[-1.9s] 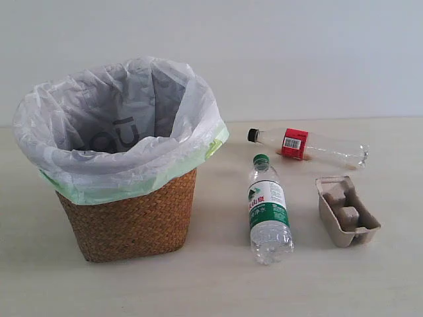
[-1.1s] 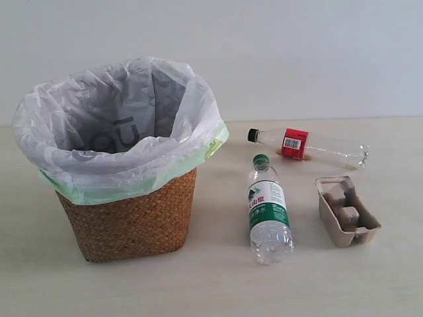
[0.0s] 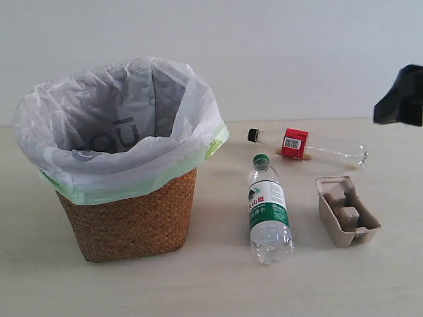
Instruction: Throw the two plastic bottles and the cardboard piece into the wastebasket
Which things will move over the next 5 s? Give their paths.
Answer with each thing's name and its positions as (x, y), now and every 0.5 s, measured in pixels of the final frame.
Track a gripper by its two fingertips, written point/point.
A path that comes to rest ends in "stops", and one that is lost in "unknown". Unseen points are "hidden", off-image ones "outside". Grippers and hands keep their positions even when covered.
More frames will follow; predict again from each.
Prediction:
cardboard tray piece: (348, 211) (348, 211) (348, 211) (349, 206) (352, 171) (336, 86) (245, 29) (193, 29) (296, 45) (188, 32) (302, 45)
robot's right gripper: (375, 115)/outside (315, 207)/(371, 199) (323, 230)/(378, 219) (335, 228)/(364, 222) (335, 205)/(356, 203) (331, 90)/(356, 91) (206, 46)/(232, 54) (163, 31)/(192, 35) (321, 68)/(351, 57) (113, 21)/(144, 33) (348, 60)/(381, 47)

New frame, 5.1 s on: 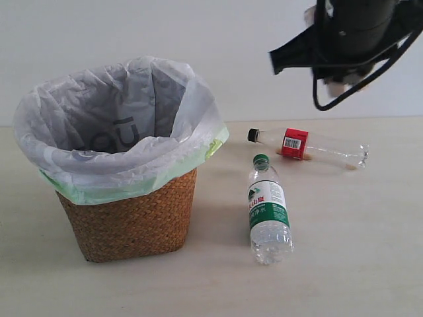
cardboard tray piece: (338, 50) (124, 17) hidden hidden hidden hidden hidden hidden hidden hidden hidden
red-label plastic bottle: (311, 147) (311, 147) (311, 147) (311, 147) (311, 147) (311, 147) (316, 146) (316, 86) (274, 33) (286, 20) (304, 17)
robot's right gripper: (325, 78)/(356, 68) outside/(140, 6) (134, 41)/(209, 55) (300, 118)/(364, 85) (319, 165)/(356, 129) (308, 168)/(336, 131) (321, 161)/(331, 144) (321, 107)/(335, 88) (290, 40)/(307, 15) (334, 31)/outside (243, 89)/(232, 55)

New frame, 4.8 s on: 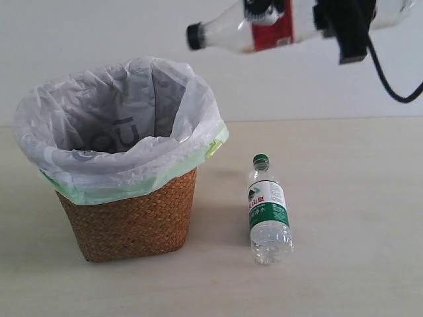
red-label plastic bottle: (304, 17) hidden hidden (43, 89) (126, 53) (130, 92) (135, 131) (140, 170) stops
green-label plastic bottle: (268, 210) (268, 210) (268, 210) (268, 210) (268, 210) (268, 210) (268, 210) (268, 210) (268, 210) (268, 210) (283, 208)
robot's right gripper: (329, 34)/outside (124, 30)/outside outside (39, 113)/(38, 71) (180, 81)/(183, 48) (275, 69)/(288, 39) outside (215, 76)/(282, 41) (272, 140)/(340, 136) (247, 195)/(305, 200) (265, 211)/(296, 211)

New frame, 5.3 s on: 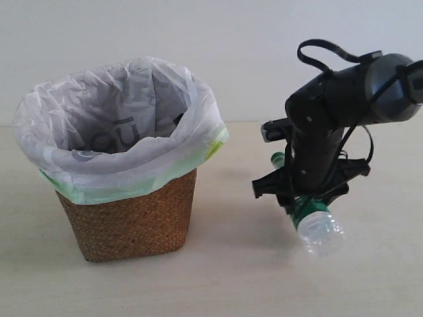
red-label plastic bottle: (140, 170) (140, 170) (140, 170) (130, 169) (124, 168) (122, 169) (119, 172) hidden hidden hidden hidden
green-label plastic bottle: (306, 205) (390, 106) (356, 135) (269, 90) (263, 41) (227, 36) (125, 59) (271, 33) (131, 16) (86, 159) (76, 177)
wicker wastebasket with liner: (122, 158) (122, 158) (122, 158) (112, 158) (107, 158) (105, 158) stops
robot's right gripper: (287, 209)/(319, 203) (393, 120)/(420, 88) (351, 150)/(374, 121) (203, 7)/outside (264, 62)/(295, 32) (240, 78)/(280, 62) (14, 16)/(70, 26) (273, 22)/(315, 2) outside (124, 36)/(209, 43) (197, 51)/(199, 51)

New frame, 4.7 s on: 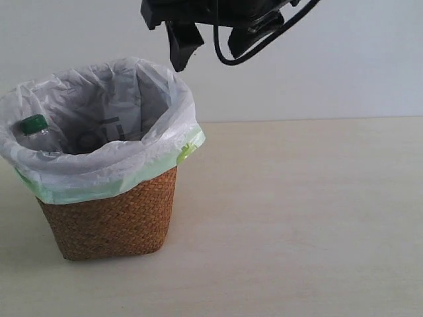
robot's right gripper: (175, 64)/(225, 54) (244, 1)/(245, 1) outside outside outside outside outside outside outside outside outside

